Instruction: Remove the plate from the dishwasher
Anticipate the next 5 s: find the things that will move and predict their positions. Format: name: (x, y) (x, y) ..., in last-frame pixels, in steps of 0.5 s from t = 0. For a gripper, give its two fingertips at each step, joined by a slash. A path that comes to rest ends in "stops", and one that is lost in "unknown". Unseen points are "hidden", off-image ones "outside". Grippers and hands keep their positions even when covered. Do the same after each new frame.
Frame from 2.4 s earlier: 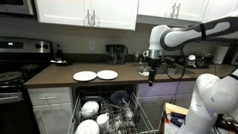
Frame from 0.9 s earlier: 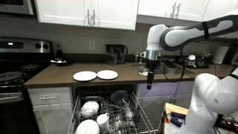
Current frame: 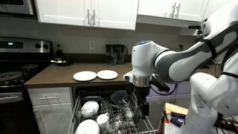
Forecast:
gripper: (139, 105)/(143, 118) (137, 118)/(143, 132) (136, 126)/outside (131, 129)/outside (129, 128)/outside (128, 129)/outside (127, 131)/outside outside outside outside (133, 132)/(134, 133)

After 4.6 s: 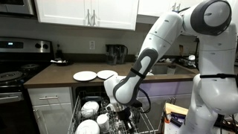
white plate: hidden (131, 133) (130, 133) (129, 133) (126, 129) (122, 125) (121, 121) (119, 116) (119, 114) (119, 113) (118, 111)
gripper: outside (133, 131)/(134, 132) (134, 130)/(134, 130) (133, 126)/(134, 127) (131, 120)/(131, 121) (128, 117)/(128, 117) (125, 114)/(125, 115) (125, 112)/(125, 113) (126, 111)/(126, 112) (126, 111)/(126, 112) (124, 108)/(124, 109)

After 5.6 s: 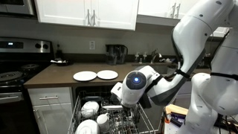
white plate: (117, 108) (117, 107) (115, 99) (113, 96) (113, 96) (115, 94) (119, 89) (121, 86) stops
gripper: (124, 107)/(124, 108) (124, 107)/(124, 108) (122, 101)/(122, 102) (121, 100)/(121, 101) (122, 102)/(122, 102) (123, 99)/(123, 100) (128, 93)/(128, 94) stops

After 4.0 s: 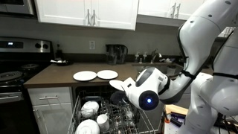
white plate: (121, 86) (120, 86) (120, 87) (119, 86) (117, 83) (116, 80) (113, 78) (109, 76) stops
gripper: (128, 91)/(128, 91) (128, 92)/(128, 92) (127, 92)/(127, 93) (126, 91)/(126, 92) (125, 88)/(125, 89) (122, 83)/(122, 84) (119, 81)/(118, 82) (117, 80)/(117, 81) (116, 80)/(115, 81) stops

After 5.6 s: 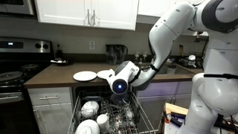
gripper: (115, 79)/(115, 80) (115, 80)/(115, 80) (115, 79)/(115, 79) (114, 78)/(114, 79) (113, 77)/(113, 78) (112, 77)/(112, 78) (112, 77)/(112, 78) (113, 77)/(113, 78) (113, 77)/(113, 77) stops

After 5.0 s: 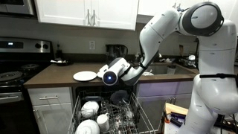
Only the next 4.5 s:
gripper: (112, 76)/(111, 78) (111, 74)/(111, 78) (112, 74)/(111, 78) (112, 73)/(111, 80) (110, 75)/(110, 81) (109, 74)/(109, 81) (109, 75)/(109, 82) (110, 76)/(110, 84) (111, 75)/(112, 85) (112, 75)/(113, 85)

